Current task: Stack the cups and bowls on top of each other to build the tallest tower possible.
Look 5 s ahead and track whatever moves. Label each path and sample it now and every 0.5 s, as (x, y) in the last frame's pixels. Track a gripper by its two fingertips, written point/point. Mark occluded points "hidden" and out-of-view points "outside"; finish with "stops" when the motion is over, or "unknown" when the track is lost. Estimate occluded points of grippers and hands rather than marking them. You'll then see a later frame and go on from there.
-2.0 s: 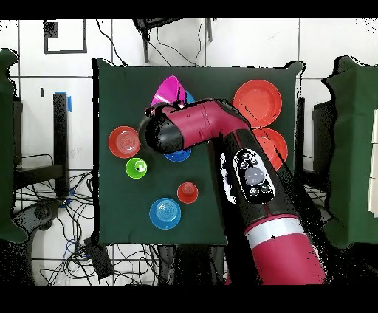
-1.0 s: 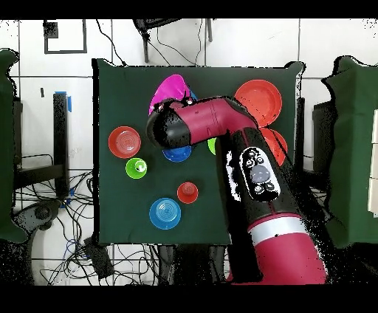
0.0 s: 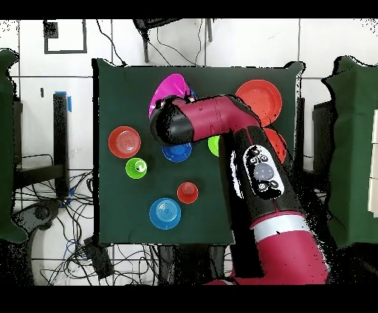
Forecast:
large magenta bowl: (170, 103) (170, 104) (170, 105) (171, 106) (169, 114) (170, 116) (173, 115) (183, 110) (187, 111) stops
gripper: (172, 99)/(185, 97) (174, 103)/(186, 101) (178, 105)/(190, 104) (185, 105)/(191, 105) (192, 105)/(192, 105) (192, 105)/(192, 105) (194, 105)/(194, 105) (211, 110)/(211, 110) (214, 110)/(214, 110) (210, 107)/(210, 107) (211, 107)/(211, 107)

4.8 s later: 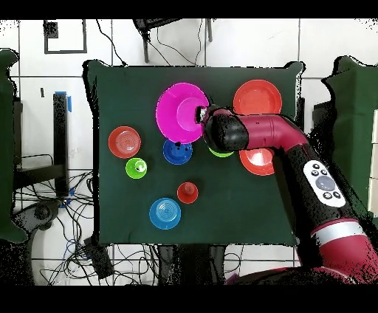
large magenta bowl: (183, 113) (190, 111) (194, 110) (195, 109) (196, 109) (196, 109) (196, 109) (196, 110) (200, 111) stops
gripper: (209, 107)/(209, 107) (215, 107)/(215, 107) (221, 109)/(221, 109) (214, 107)/(225, 108) (212, 107)/(223, 108) (212, 107)/(223, 108) (212, 107)/(223, 108) (213, 108)/(224, 109) (226, 114)/(237, 115) (227, 113)/(239, 114) (221, 111)/(234, 111)

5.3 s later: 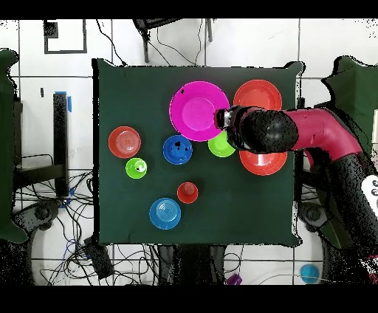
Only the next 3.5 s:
gripper: (221, 112)/(233, 112) (216, 108)/(229, 108) (216, 85)/(229, 84) (222, 73)/(234, 72) (223, 81)/(236, 79) (234, 104)/(247, 101) (256, 128)/(271, 125) (255, 139)/(270, 135)

